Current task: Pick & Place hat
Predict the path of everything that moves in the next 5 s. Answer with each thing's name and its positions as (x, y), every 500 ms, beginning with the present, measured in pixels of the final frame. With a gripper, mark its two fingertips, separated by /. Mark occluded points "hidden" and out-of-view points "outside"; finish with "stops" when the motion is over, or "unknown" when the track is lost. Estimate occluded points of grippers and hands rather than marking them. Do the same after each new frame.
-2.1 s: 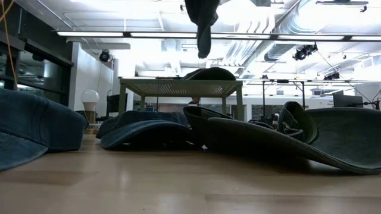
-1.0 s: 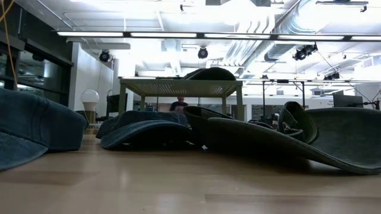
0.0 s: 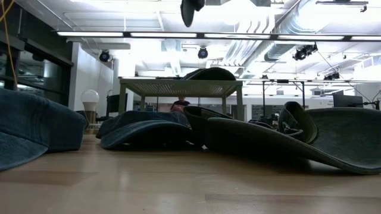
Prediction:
dark blue baseball cap: (191, 5) (188, 5) (185, 4) (183, 3) (179, 8) (173, 22) (166, 42) (166, 47) (165, 49) (163, 61) (163, 66)
robot's left gripper: outside outside outside outside outside (168, 5)/(168, 5) (166, 25)/(166, 25) (165, 30)/(165, 30) (162, 31)/(162, 31) (164, 51)/(164, 51) (162, 57)/(162, 57)
robot's right gripper: outside outside outside outside outside outside outside outside/(267, 6) outside/(280, 4) stops

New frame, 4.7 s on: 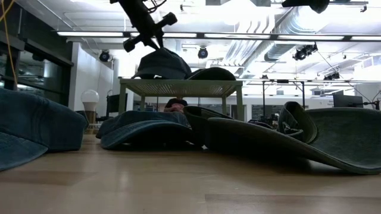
robot's left gripper: (164, 54)/(164, 54) (163, 60)/(163, 60) (166, 67)/(168, 66) (168, 64)/(176, 60) (170, 61)/(178, 57) (172, 61)/(179, 57) (168, 53)/(175, 49) (166, 36)/(173, 31) (178, 21)/(183, 14) (184, 16)/(187, 8) (184, 14)/(188, 6)
robot's right gripper: outside/(282, 5) outside/(282, 5) outside/(283, 5) outside/(283, 5) outside/(283, 5) outside/(283, 5) outside/(284, 4) outside/(289, 12) (290, 35)/(293, 48) (306, 62)/(313, 80) (335, 96)/(345, 114)

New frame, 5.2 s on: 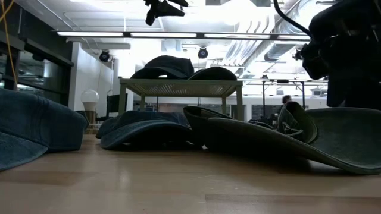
olive green baseball cap: (289, 137) (289, 137) (291, 122) (298, 83) (304, 48) (308, 32) (312, 16) (316, 2) hidden hidden hidden
robot's left gripper: (184, 15)/(188, 6) (184, 15)/(187, 7) (184, 15)/(188, 6) (186, 11)/(188, 1) (192, 4)/outside outside outside outside outside outside outside
robot's right gripper: (332, 105)/(344, 123) (332, 121)/(345, 138) (329, 127)/(330, 129) (330, 94)/(330, 95) (331, 27)/(331, 28) (322, 15)/(322, 16) (334, 5)/(334, 5) outside outside outside outside

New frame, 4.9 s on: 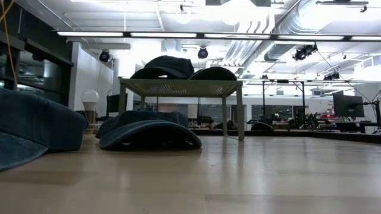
olive green baseball cap: hidden (304, 3) (295, 5) (301, 4) (302, 4) (295, 6) (266, 15) (234, 23) (234, 22) (238, 20) (243, 19)

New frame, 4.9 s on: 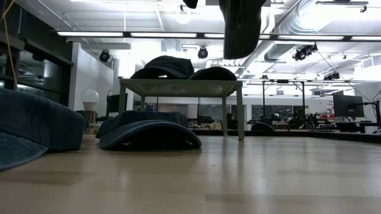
olive green baseball cap: (242, 19) (246, 18) (250, 18) (253, 17) (253, 17) (253, 16) (252, 11) (256, 10) (253, 8) (254, 7) (257, 6)

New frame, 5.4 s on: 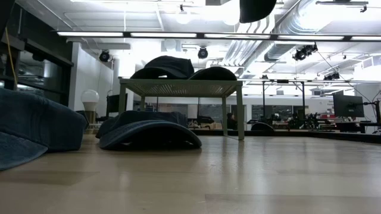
olive green baseball cap: (258, 5) (250, 3) (247, 3) (248, 3) (263, 7) (294, 15) (290, 12) (282, 1) (259, 2) (257, 2) (255, 2)

